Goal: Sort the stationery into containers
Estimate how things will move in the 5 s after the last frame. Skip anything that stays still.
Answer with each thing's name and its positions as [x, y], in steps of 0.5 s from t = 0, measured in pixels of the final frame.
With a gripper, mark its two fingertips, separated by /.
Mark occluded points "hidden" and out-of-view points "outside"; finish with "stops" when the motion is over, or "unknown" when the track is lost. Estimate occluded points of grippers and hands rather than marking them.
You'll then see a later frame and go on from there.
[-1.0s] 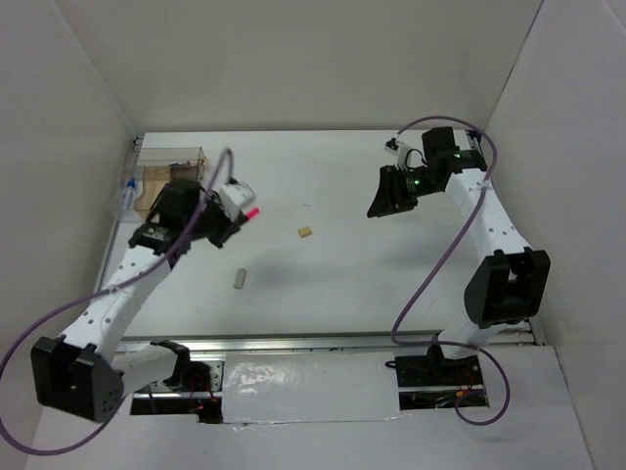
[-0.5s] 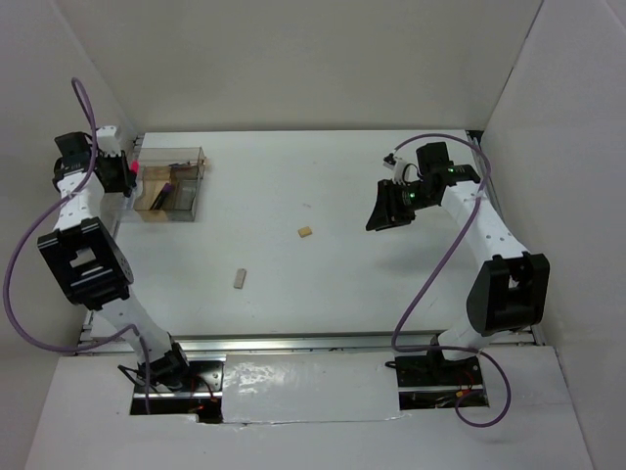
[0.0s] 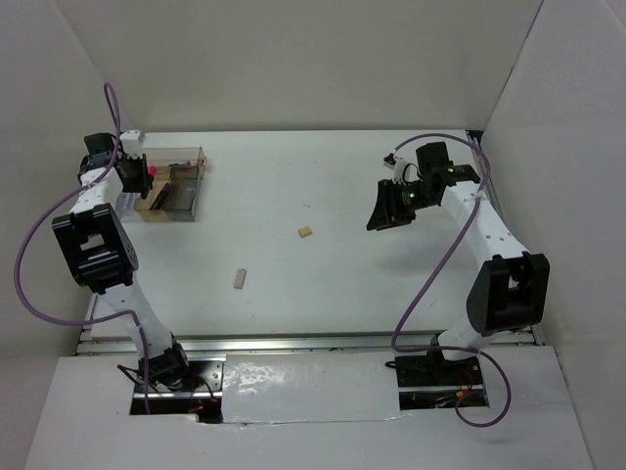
pink highlighter with black body: [148, 182] [159, 190] [154, 196] stops
robot's left gripper: [146, 186]/[150, 186] [157, 187]/[172, 192] [235, 262]/[242, 285] [232, 260]/[251, 276] [232, 265]/[245, 273] [238, 268]/[245, 273] [238, 264]/[242, 266] [208, 160]/[213, 162] [181, 158]/[185, 159] [174, 159]/[192, 164] [285, 183]/[295, 194]
robot's right gripper: [367, 228]/[375, 228] [368, 230]/[376, 230] [365, 234]/[373, 234] [365, 234]/[372, 234] [365, 236]/[372, 235] stops

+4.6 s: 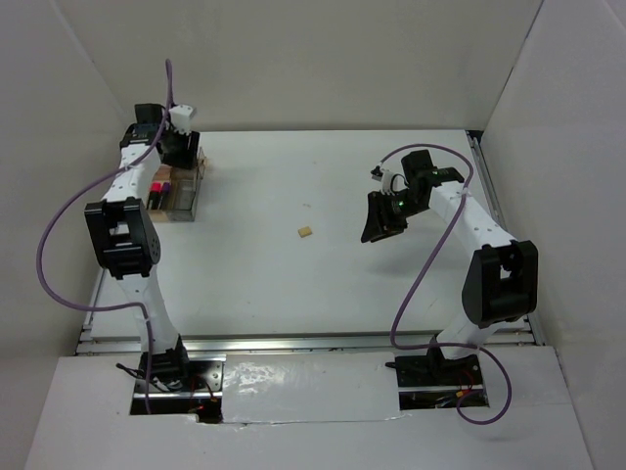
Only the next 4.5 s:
small tan eraser: [305, 232] [305, 232] [305, 232] hidden hidden hidden hidden [172, 191] [174, 203] hidden
robot's left gripper: [181, 158]/[198, 163] [289, 185]/[299, 197] [298, 210]/[308, 224] [301, 220]/[310, 233] [301, 225]/[306, 234] [285, 219]/[289, 223] [168, 161]/[175, 163] [170, 184]/[177, 185] [168, 186]/[184, 188] [200, 171]/[226, 184]
robot's right gripper: [362, 240]/[369, 240] [364, 240]/[372, 239] [368, 237]/[375, 237] [368, 237]/[375, 237] [367, 237]/[375, 237] [368, 237]/[375, 237] [367, 237]/[375, 237] [362, 238]/[384, 238] [366, 236]/[391, 236] [382, 229]/[410, 228]

